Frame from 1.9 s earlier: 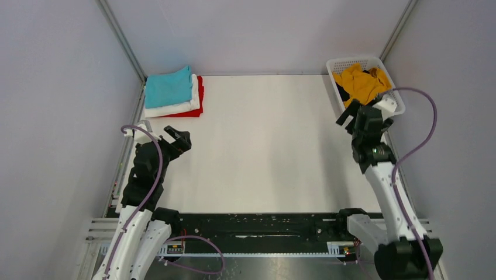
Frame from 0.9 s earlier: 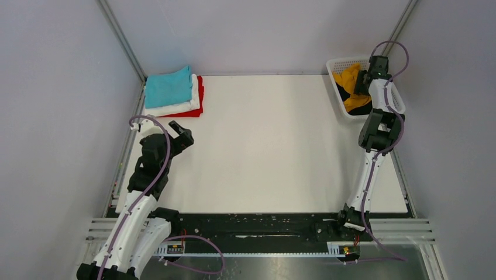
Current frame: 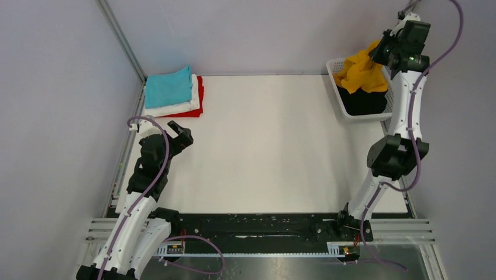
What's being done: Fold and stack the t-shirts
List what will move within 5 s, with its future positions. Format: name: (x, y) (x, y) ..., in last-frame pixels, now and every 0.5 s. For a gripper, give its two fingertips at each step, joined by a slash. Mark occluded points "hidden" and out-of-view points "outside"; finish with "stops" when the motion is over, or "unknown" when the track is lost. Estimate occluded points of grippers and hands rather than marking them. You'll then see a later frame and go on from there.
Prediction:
orange t-shirt: (362, 72) (301, 91) (258, 147) (263, 160) (265, 159) (266, 158) (264, 159) (260, 163) (258, 147) (259, 146) (272, 156)
robot's left gripper: (169, 141)/(188, 129) (170, 140)/(189, 129) (174, 146)/(192, 135) (199, 171)/(216, 161) (214, 184)/(232, 177) (240, 178)/(241, 178) (221, 165)/(222, 164) (191, 147)/(192, 147) (169, 119)/(169, 119) (134, 111)/(134, 111) (190, 81)/(190, 81)
robot's right gripper: (371, 53)/(371, 53) (308, 60)/(309, 60) (279, 119)/(283, 119) (301, 143)/(323, 146) (285, 165)/(304, 166) (284, 158)/(300, 160) (305, 154)/(305, 154) (323, 147)/(323, 147) (338, 122)/(338, 122) (382, 128)/(382, 128) (348, 93)/(348, 93)

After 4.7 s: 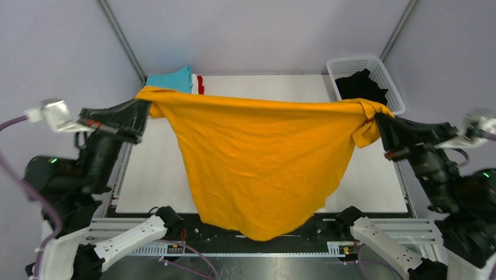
orange t-shirt: (262, 155) (274, 151) (274, 143) (276, 139) (269, 147) (268, 153) (269, 154) (267, 153) (276, 150) (279, 148) (279, 148)
robot's left gripper: (152, 92)/(152, 92) (194, 111)/(215, 106) (215, 108)/(235, 103) (240, 140)/(258, 135) (263, 182)/(279, 178) (284, 193)/(300, 195) (239, 145)/(258, 142) (231, 140)/(248, 134) (235, 152)/(250, 143) (242, 153)/(258, 144) (214, 163)/(232, 154)
robot's right gripper: (375, 108)/(375, 108) (314, 106)/(332, 105) (303, 118)/(325, 121) (295, 152)/(314, 158) (274, 132)/(292, 138) (256, 136)/(274, 135) (284, 149)/(304, 152) (285, 148)/(303, 155) (288, 124)/(303, 134) (290, 112)/(306, 121) (307, 133)/(324, 143)

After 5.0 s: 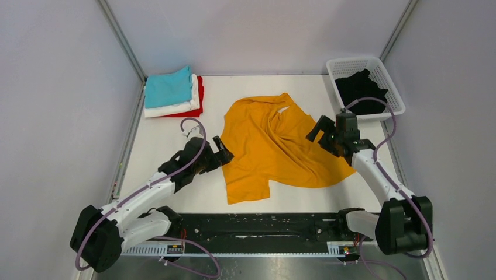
orange t-shirt: (279, 148) (280, 149) (278, 151) (271, 163) (270, 164) (270, 163) (269, 159) (269, 158) (269, 158) (262, 139) (262, 136)
robot's left gripper: (214, 163)/(233, 155) (246, 129)/(265, 125) (231, 142)/(249, 135) (212, 163)/(231, 156) (228, 119)/(248, 114) (242, 115)/(260, 112) (214, 93)/(230, 84) (230, 117)/(249, 112) (225, 138)/(244, 132) (222, 120)/(239, 111) (217, 126)/(235, 119)
robot's right gripper: (307, 136)/(324, 146) (294, 134)/(310, 143) (295, 133)/(310, 143) (306, 140)/(321, 153) (298, 111)/(315, 108) (301, 122)/(313, 108) (306, 120)/(318, 104) (301, 121)/(318, 115) (294, 138)/(311, 145) (287, 117)/(303, 126) (298, 119)/(316, 126)

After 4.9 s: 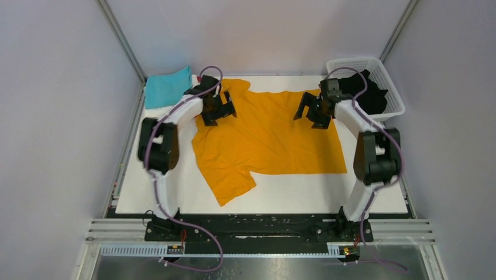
robot's left gripper: (218, 124)/(236, 116) (212, 164)/(233, 159) (208, 198)/(227, 195) (218, 203)/(229, 202) (227, 200)/(228, 200) (224, 201)/(224, 201) (217, 204)/(217, 204) (213, 205)/(213, 205) (214, 206)/(215, 206) (228, 171)/(228, 171) (214, 133)/(214, 133)
robot's right gripper: (294, 118)/(312, 126) (324, 146)/(342, 158) (326, 148)/(344, 160) (325, 149)/(343, 162) (327, 150)/(345, 164) (335, 165)/(350, 179) (335, 164)/(342, 171) (338, 172)/(338, 172) (334, 183)/(335, 184) (335, 173)/(335, 173) (337, 156)/(337, 156)

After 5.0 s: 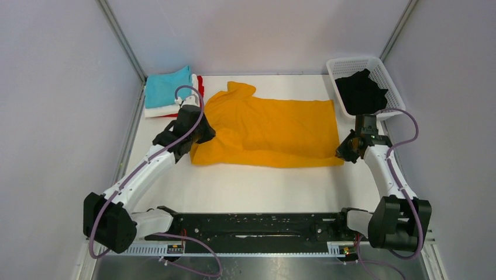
orange t-shirt: (267, 129) (265, 126) (265, 126) (265, 126) (267, 139) (273, 161) (272, 165) stops
robot's left gripper: (214, 132)/(214, 132) (216, 110)/(217, 110) (208, 107)/(227, 102) (220, 139)/(236, 130) (224, 157)/(239, 148) (223, 181)/(240, 173) (221, 190)/(238, 182) (213, 141)/(232, 132) (220, 102)/(238, 99) (228, 110)/(239, 110) (233, 114)/(233, 114)
robot's right gripper: (337, 155)/(337, 155) (336, 146)/(337, 147) (325, 127)/(343, 139) (287, 141)/(305, 148) (290, 154)/(308, 162) (299, 176)/(318, 185) (303, 182)/(322, 191) (308, 148)/(329, 154) (312, 148)/(334, 153) (313, 148)/(335, 153) (313, 133)/(335, 130)

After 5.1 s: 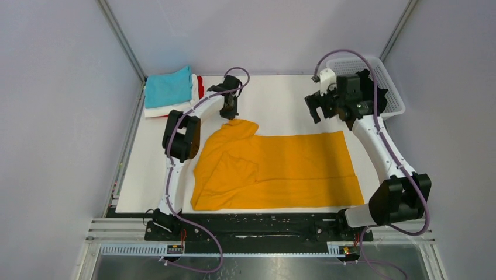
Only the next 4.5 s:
orange t-shirt: (271, 169) (271, 169) (271, 169) (271, 169) (271, 169) (271, 169) (273, 173) (276, 180) stops
robot's left gripper: (231, 118)/(231, 118) (227, 119)/(228, 119) (229, 122)/(230, 122) (230, 122)/(230, 121) (228, 122)/(229, 122) (229, 123)/(229, 123) (229, 135)/(229, 135) (222, 161)/(223, 161) (215, 179)/(215, 179) (217, 194)/(218, 194)
robot's right gripper: (312, 114)/(331, 102) (325, 135)/(328, 117) (331, 138)/(333, 125) (335, 142)/(336, 130) (340, 150)/(341, 141) (339, 143)/(339, 143) (334, 146)/(334, 146) (342, 166)/(342, 166) (349, 173)/(349, 173) (350, 175)/(346, 170)

